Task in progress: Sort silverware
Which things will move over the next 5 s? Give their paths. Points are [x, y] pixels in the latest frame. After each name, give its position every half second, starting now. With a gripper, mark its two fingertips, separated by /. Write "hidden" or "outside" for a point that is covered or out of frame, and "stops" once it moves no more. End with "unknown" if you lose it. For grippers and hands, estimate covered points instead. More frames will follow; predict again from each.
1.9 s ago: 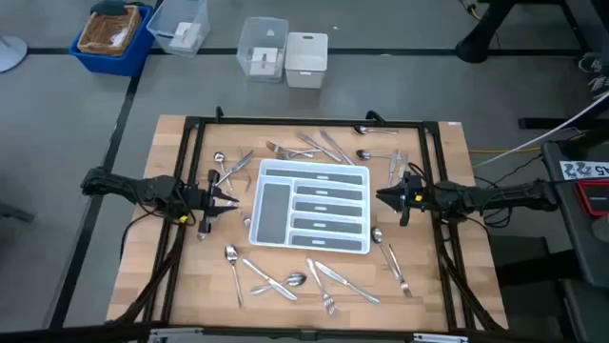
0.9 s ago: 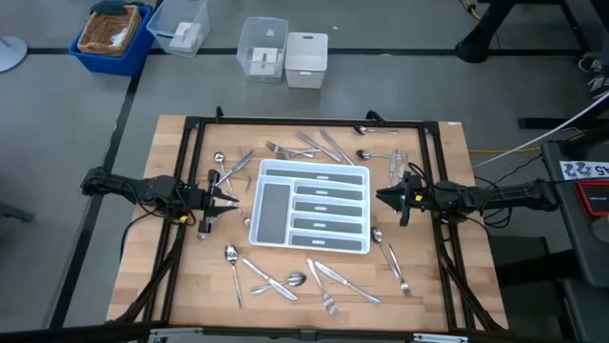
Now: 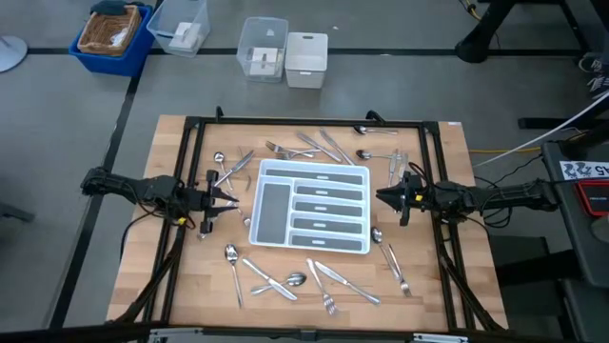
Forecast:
robot's left gripper: [239, 202]/[238, 207] [239, 202]/[238, 207] [212, 180]/[210, 185] [217, 148]/[218, 151] [226, 140]/[227, 143] [254, 154]/[256, 158] [265, 136]/[267, 138] [247, 156]/[249, 158] [230, 163]/[235, 168] [230, 164]/[237, 171] [228, 168]/[234, 174]
robot's right gripper: [376, 195]/[376, 192] [377, 188]/[378, 184] [383, 175]/[384, 172] [391, 161]/[392, 159] [401, 148]/[402, 145] [388, 141]/[391, 138] [372, 132]/[375, 129] [356, 133]/[358, 131] [356, 129]/[359, 127] [357, 134]/[360, 132] [357, 135]/[360, 133]

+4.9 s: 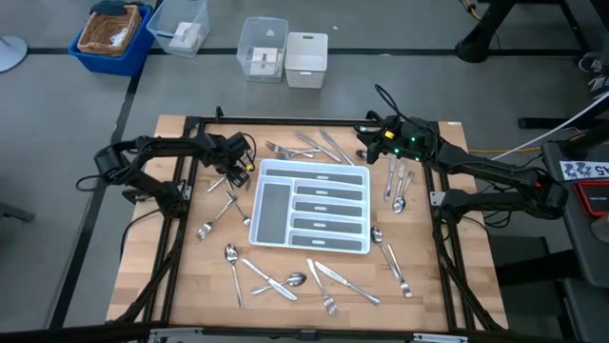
silver table knife: [231, 171] [232, 172] [227, 172] [265, 151] [300, 164] [309, 182] [308, 186] [328, 193] stops
robot's left gripper: [227, 167]/[234, 174] [232, 172]/[233, 173] [227, 171]/[228, 172] [261, 153]/[262, 153] [309, 159]/[309, 161] [316, 177]/[316, 180] [315, 182]/[315, 185] stops
robot's right gripper: [357, 135]/[360, 133] [357, 135]/[360, 133] [357, 135]/[360, 133] [357, 135]/[360, 133] [357, 135]/[360, 133] [354, 137]/[356, 135] [353, 128]/[354, 125] [360, 131]/[362, 128] [370, 139]/[373, 136] [376, 158]/[378, 155] [376, 155]/[378, 151]

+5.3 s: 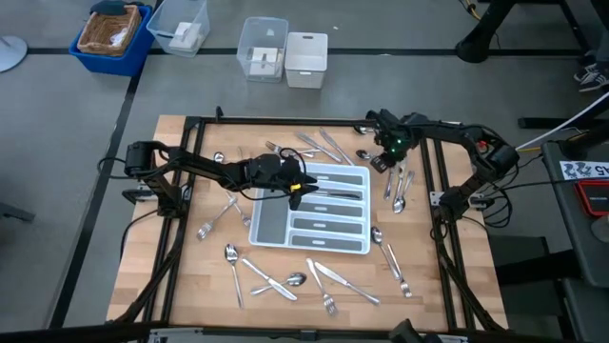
robot's right gripper: [386, 166]/[389, 164] [387, 173]/[391, 172] [386, 179]/[390, 178] [380, 175]/[384, 176] [379, 172]/[383, 173] [384, 175]/[389, 175] [383, 171]/[387, 171] [384, 170]/[388, 171] [383, 172]/[387, 174] [384, 169]/[388, 171] [386, 174]/[387, 174]

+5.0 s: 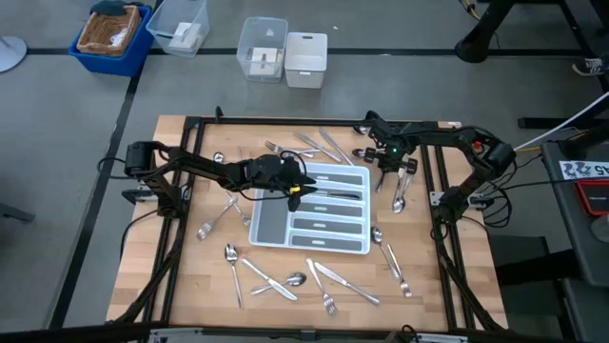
silver table knife: [386, 167] [384, 168] [381, 171] [382, 172] [378, 167] [361, 151] [336, 163] [331, 184] [334, 191] stops
robot's left gripper: [316, 183]/[318, 189] [318, 180]/[320, 186] [319, 179]/[320, 185] [322, 170]/[323, 175] [318, 154]/[320, 159] [316, 148]/[318, 152] [309, 150]/[311, 154] [276, 170]/[278, 175] [257, 191]/[259, 196] [234, 206]/[238, 210] [248, 218]/[249, 223]
robot's right gripper: [386, 174]/[387, 174] [383, 172]/[384, 172] [380, 172]/[382, 172] [382, 174]/[384, 173] [378, 170]/[380, 169] [363, 149]/[364, 148] [343, 171]/[343, 170] [335, 187]/[335, 185] [335, 192]/[335, 191] [334, 193]/[334, 190] [334, 191]/[334, 183]

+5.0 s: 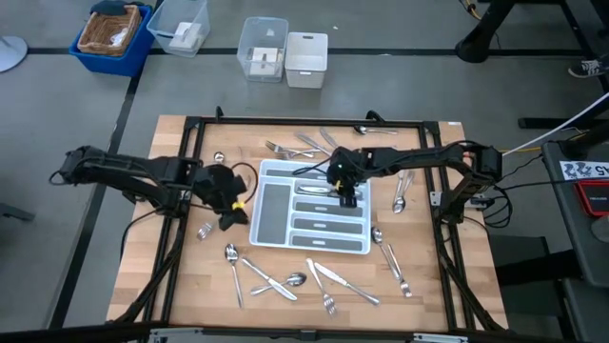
silver table knife: [269, 279] [269, 279] [269, 279] [269, 279] [271, 279] [272, 278] [274, 279] [286, 248] [309, 190] [316, 176] [324, 186]
robot's left gripper: [248, 218]/[249, 223] [271, 241]/[269, 248] [265, 265]/[262, 272] [269, 274]/[265, 281] [269, 272]/[266, 277] [268, 273]/[267, 275] [271, 274]/[270, 276] [287, 245]/[287, 247] [310, 188]/[310, 190] [320, 176]/[320, 179] [327, 186]/[327, 189]
robot's right gripper: [334, 191]/[334, 183] [330, 190]/[331, 182] [325, 213]/[324, 204] [329, 234]/[328, 224] [333, 246]/[332, 236] [334, 247]/[333, 237] [336, 246]/[336, 236] [349, 231]/[349, 221] [365, 204]/[367, 193] [376, 197]/[381, 188] [382, 209]/[389, 203]

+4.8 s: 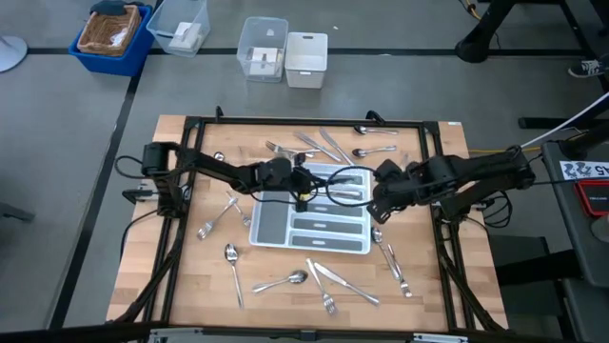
large silver spoon: [384, 252] [384, 252] [384, 252] [384, 252] [384, 252] [387, 252] hidden hidden [392, 238] [390, 273] [390, 275]
robot's left gripper: [326, 183]/[326, 185] [324, 189]/[324, 191] [321, 189]/[321, 192] [320, 189]/[320, 192] [319, 189]/[319, 198] [321, 190]/[322, 199] [321, 190]/[321, 200] [317, 187]/[318, 197] [297, 187]/[298, 196] [279, 198]/[281, 207] [278, 202]/[279, 211]
robot's right gripper: [378, 199]/[386, 192] [378, 226]/[386, 221] [373, 244]/[380, 240] [378, 252]/[385, 247] [377, 252]/[384, 248] [380, 249]/[387, 245] [380, 248]/[382, 247] [381, 255]/[381, 255] [382, 241]/[382, 240] [369, 218]/[369, 218] [382, 249]/[382, 249]

